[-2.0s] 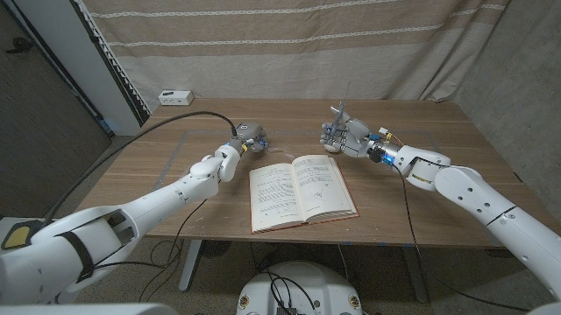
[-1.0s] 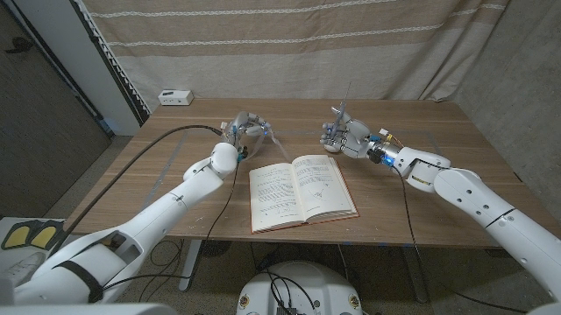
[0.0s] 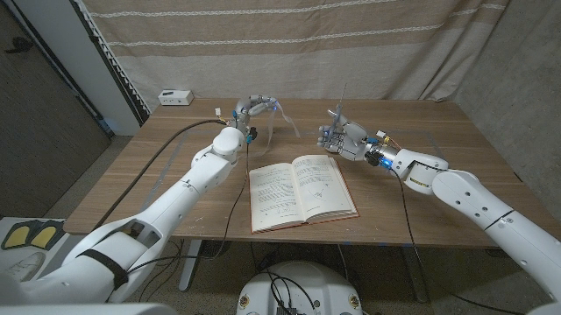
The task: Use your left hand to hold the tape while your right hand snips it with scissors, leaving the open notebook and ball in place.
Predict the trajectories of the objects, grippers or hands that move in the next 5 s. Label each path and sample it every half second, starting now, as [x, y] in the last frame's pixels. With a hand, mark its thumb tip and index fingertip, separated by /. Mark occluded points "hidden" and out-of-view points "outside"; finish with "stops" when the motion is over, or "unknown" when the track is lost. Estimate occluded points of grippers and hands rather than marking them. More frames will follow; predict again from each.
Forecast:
translucent tape strip: [267, 140] [275, 135] [280, 129] [285, 129] [289, 127] [294, 127] [300, 126] [304, 125] [307, 126] [311, 126] [314, 125]
gray-handled scissors: [337, 117] [337, 119] [337, 120] [334, 122] [332, 123] [331, 124] [330, 125] [330, 125] [328, 126] stops
left robot hand: [273, 106]/[277, 102] [282, 95]/[286, 91] [288, 90]/[291, 86] [293, 88]/[296, 83] [297, 88]/[300, 83] [302, 88]/[306, 83] [307, 90]/[311, 86] [312, 91]/[315, 87] [316, 92]/[319, 87] [320, 92]/[323, 88] [323, 92]/[326, 87]
right robot hand: [329, 110]/[320, 129] [328, 112]/[319, 130] [327, 114]/[318, 131] [325, 116]/[315, 134] [323, 118]/[314, 135] [323, 119]/[314, 137] [323, 120]/[313, 138] [322, 121]/[312, 139] stops

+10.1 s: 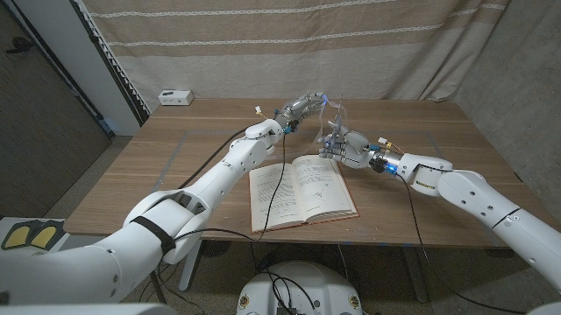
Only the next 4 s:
translucent tape strip: [318, 131] [316, 135] [311, 144] [309, 145] [307, 146] stops
gray-handled scissors: [337, 129] [335, 129] [335, 129] [334, 126] [332, 124] [332, 121] [336, 117] stops
left robot hand: [323, 101]/[327, 97] [323, 102]/[326, 97] [323, 103]/[326, 98] [317, 102]/[320, 96] [312, 100]/[315, 95] [308, 99]/[310, 93] stops
right robot hand: [329, 123]/[319, 139] [325, 126]/[318, 139] [322, 134]/[317, 140] [321, 133]/[316, 138] [320, 133]/[315, 137] [320, 132]/[315, 135] [322, 129]/[318, 133] stops

